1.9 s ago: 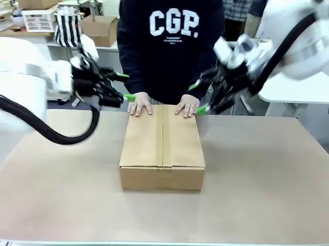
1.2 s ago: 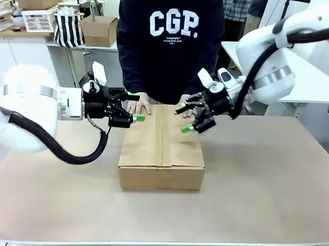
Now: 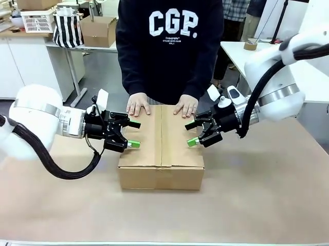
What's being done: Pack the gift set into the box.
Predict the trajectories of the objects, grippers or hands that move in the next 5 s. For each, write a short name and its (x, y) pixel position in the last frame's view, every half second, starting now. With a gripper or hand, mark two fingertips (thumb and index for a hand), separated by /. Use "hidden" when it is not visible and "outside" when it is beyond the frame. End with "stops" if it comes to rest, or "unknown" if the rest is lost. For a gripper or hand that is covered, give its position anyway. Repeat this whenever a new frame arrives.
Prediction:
brown packing tape roll: (250, 45) (250, 45) (250, 45) (250, 45) (250, 45) (250, 45) (247, 42) (240, 38) (234, 33) (192, 48) (174, 71)
hand on the left: (149, 114)/(136, 116) (150, 114)/(137, 116) (150, 114)/(137, 116) (150, 114)/(137, 116) (160, 100)/(149, 103) outside outside outside (238, 22)/(243, 27) (187, 33)/(191, 38) (174, 58)/(175, 56)
hand on the right: (174, 114)/(184, 117) (175, 114)/(184, 117) (175, 114)/(185, 118) (175, 114)/(185, 118) (180, 99)/(183, 101) (192, 106)/(196, 108) (206, 89)/(209, 95) (223, 57)/(223, 67) (239, 25)/(238, 39) (191, 35)/(185, 47) (177, 56)/(179, 67)

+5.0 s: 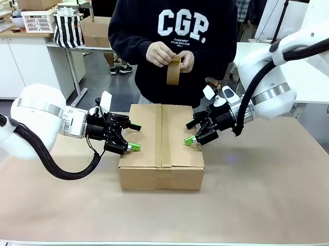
brown packing tape roll: (174, 71) (162, 80) (162, 95) (163, 104) (163, 105) (163, 105) (164, 102) (164, 98) (164, 94) (164, 92) (162, 99)
hand on the left: (174, 58)/(175, 56) (163, 104)/(159, 111) (165, 158)/(160, 165) (167, 186)/(162, 192) (166, 189)/(161, 197) (168, 175)/(164, 189) (177, 119)/(176, 139) (175, 116)/(174, 134) (173, 114)/(173, 129) (171, 112)/(172, 127) (171, 116)/(171, 129)
hand on the right: (177, 56)/(179, 67) (161, 68)/(156, 72) (161, 87)/(161, 94) (163, 99)/(167, 107) (163, 101)/(168, 109) (162, 99)/(167, 107) (161, 92)/(165, 101) (162, 91)/(161, 95) (162, 89)/(157, 89) (162, 91)/(154, 86) (161, 100)/(153, 94)

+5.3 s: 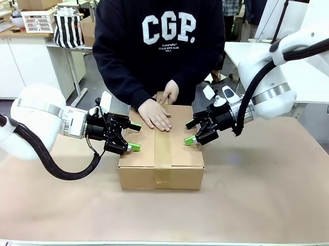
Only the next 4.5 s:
brown packing tape roll: (162, 102) (169, 107) (182, 107) (195, 106) (197, 107) (195, 113) hidden hidden hidden hidden
hand on the left: (171, 116)/(171, 128) (168, 103)/(169, 115) outside outside outside (120, 112)/(118, 117) outside outside (123, 111)/(121, 116) (124, 111)/(121, 116)
hand on the right: (161, 103)/(154, 97) (164, 100)/(161, 96) (178, 102)/(179, 100) (192, 104)/(196, 104) (194, 103)/(199, 105) (192, 108)/(197, 110) outside outside (195, 114)/(199, 117) (195, 114)/(199, 117)
robot's left gripper: (140, 148)/(141, 128) (140, 148)/(141, 128) (140, 148)/(141, 129) (140, 148)/(142, 129) (140, 148)/(142, 129) (140, 148)/(142, 129) (145, 131)/(148, 115) (137, 96)/(142, 100) (104, 66)/(111, 92) (99, 68)/(105, 94)
robot's right gripper: (183, 129)/(185, 142) (183, 129)/(185, 142) (183, 129)/(185, 142) (183, 129)/(185, 142) (183, 129)/(185, 142) (183, 129)/(185, 142) (178, 123)/(182, 133) (188, 105)/(195, 96) (239, 96)/(240, 80) (249, 91)/(251, 75)

